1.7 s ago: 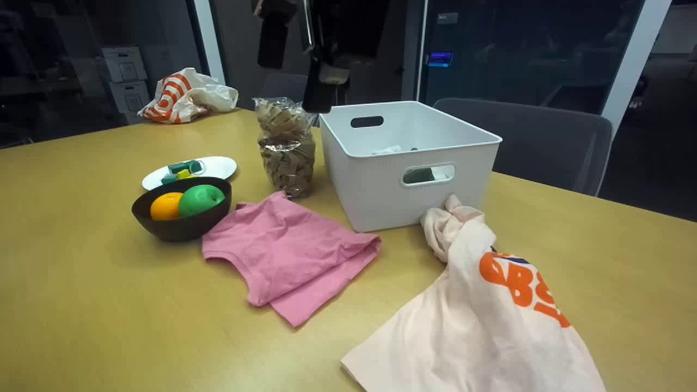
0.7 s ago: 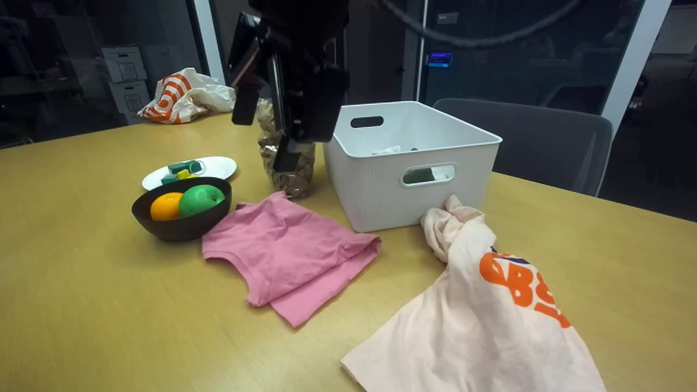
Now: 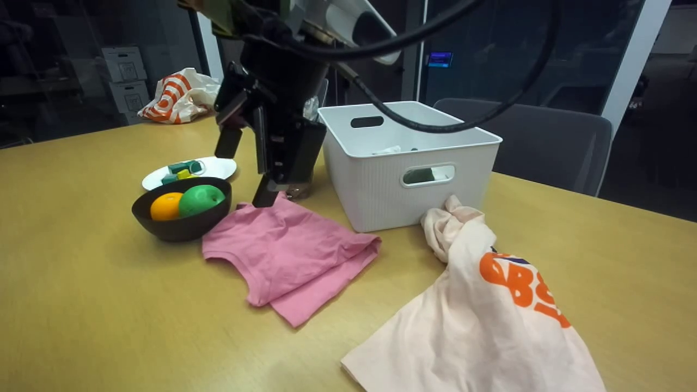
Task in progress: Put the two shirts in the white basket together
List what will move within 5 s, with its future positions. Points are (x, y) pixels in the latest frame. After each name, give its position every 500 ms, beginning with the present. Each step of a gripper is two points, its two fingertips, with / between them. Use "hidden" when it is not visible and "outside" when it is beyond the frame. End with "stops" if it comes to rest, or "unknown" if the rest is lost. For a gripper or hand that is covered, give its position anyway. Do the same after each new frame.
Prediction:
pink shirt: (291, 254) (291, 254) (291, 254) (297, 259) (308, 262) (325, 263) (337, 257) (303, 238) (253, 234) (266, 238) (307, 265)
gripper: (260, 203)/(224, 158) (272, 245)/(241, 203) (296, 282)/(269, 243) (332, 299)/(301, 267) (330, 301)/(312, 284) (359, 293)/(356, 288) (371, 264)/(367, 259) (310, 232)/(305, 227) (257, 218)/(251, 214) (282, 213)/(277, 210) (362, 230)/(355, 227)

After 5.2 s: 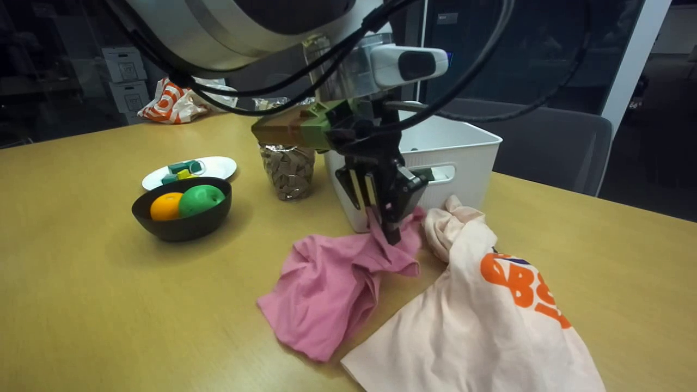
pink shirt: (338, 279) (333, 294) (296, 273) (294, 273) (291, 272) (291, 273) (294, 267) (315, 259) (380, 225) (475, 204) (505, 244)
gripper: (393, 243)/(386, 240) (354, 292)/(348, 288) (309, 255)/(304, 250) (294, 258)/(276, 237) (295, 263)/(265, 232) (280, 283)/(248, 253) (289, 284)/(263, 260) (294, 277)/(285, 268) (352, 243)/(346, 236) (427, 213)/(423, 205) (461, 260)/(457, 251)

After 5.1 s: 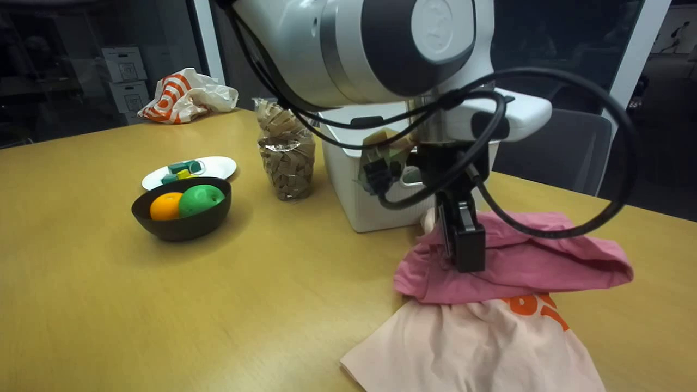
pink shirt: (509, 259) (506, 274) (508, 275) (507, 275) (507, 275) (507, 276) (507, 292) (515, 330) (532, 321) (512, 263) (500, 248)
peach shirt with orange print: (477, 318) (477, 320) (477, 320) (477, 320) (477, 320) (478, 321) (487, 330) (514, 351) (543, 342) (548, 302) (508, 273)
gripper: (462, 273)/(458, 265) (463, 296)/(458, 284) (495, 269)/(476, 237) (446, 278)/(435, 236) (415, 373)/(431, 311) outside/(445, 356) outside/(455, 373) outside outside (571, 228)/(571, 225) (459, 203)/(459, 200)

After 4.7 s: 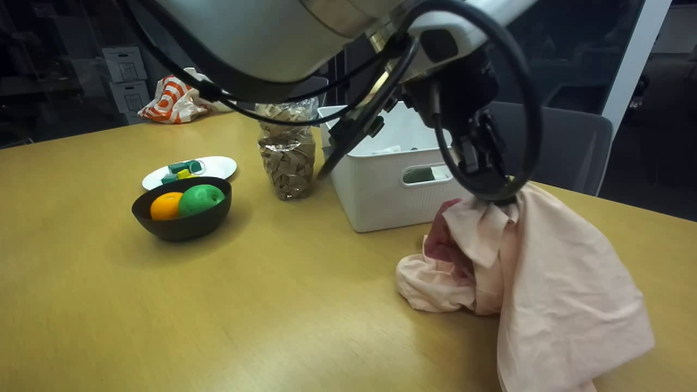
pink shirt: (495, 248) (504, 248) (504, 249) (503, 249) (503, 249) (504, 252) (504, 255) (505, 256) (506, 256) (509, 253) (512, 249)
peach shirt with orange print: (533, 285) (487, 263) (475, 260) (465, 258) (461, 257) (462, 263) (464, 269) (465, 272) (466, 272) (483, 266) (523, 226)
gripper: (510, 205)/(510, 203) (422, 204)/(421, 201) (399, 224)/(399, 222) (399, 224)/(395, 198) (423, 213)/(414, 169) (453, 236)/(441, 199) (474, 279)/(463, 243) (468, 279)/(462, 252) (466, 273)/(464, 261) (484, 270)/(484, 269) (533, 224)/(532, 224)

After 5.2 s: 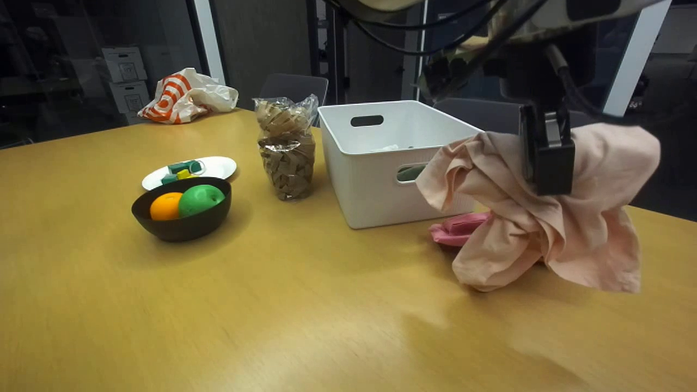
peach shirt with orange print: (541, 204) (557, 151) (528, 188) (499, 231) (502, 244) (504, 249) (499, 250) (494, 252) (491, 251) (492, 247) (500, 247)
gripper: (547, 199)/(547, 198) (567, 141)/(567, 141) (521, 175)/(521, 174) (506, 224)/(506, 223) (515, 237)/(508, 219) (526, 248)/(505, 216) (498, 251)/(479, 222) (492, 263)/(473, 234) (484, 270)/(470, 240) (484, 266)/(475, 244) (489, 259)/(484, 247)

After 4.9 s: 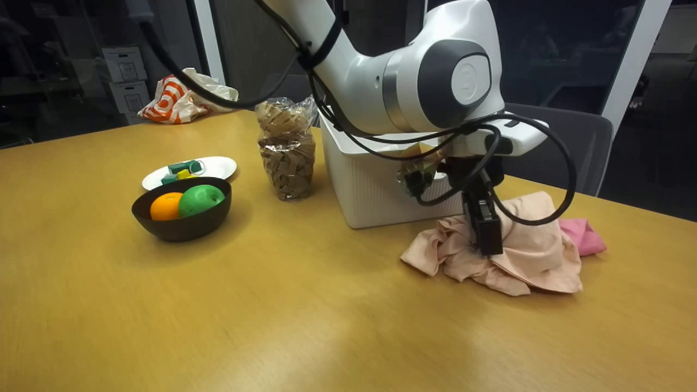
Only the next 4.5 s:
pink shirt: (522, 245) (550, 249) (589, 229) (610, 174) (527, 115) (430, 93) (386, 131) (394, 177) hidden hidden
peach shirt with orange print: (497, 247) (525, 246) (563, 209) (586, 127) (502, 74) (406, 59) (367, 98) (378, 152) stops
gripper: (487, 260)/(481, 247) (511, 252)/(507, 243) (545, 221)/(540, 211) (572, 140)/(564, 132) (508, 62)/(501, 57) (397, 67)/(393, 62) (363, 103)/(357, 95) (375, 111)/(360, 92) (348, 130)/(338, 114) (286, 139)/(286, 137)

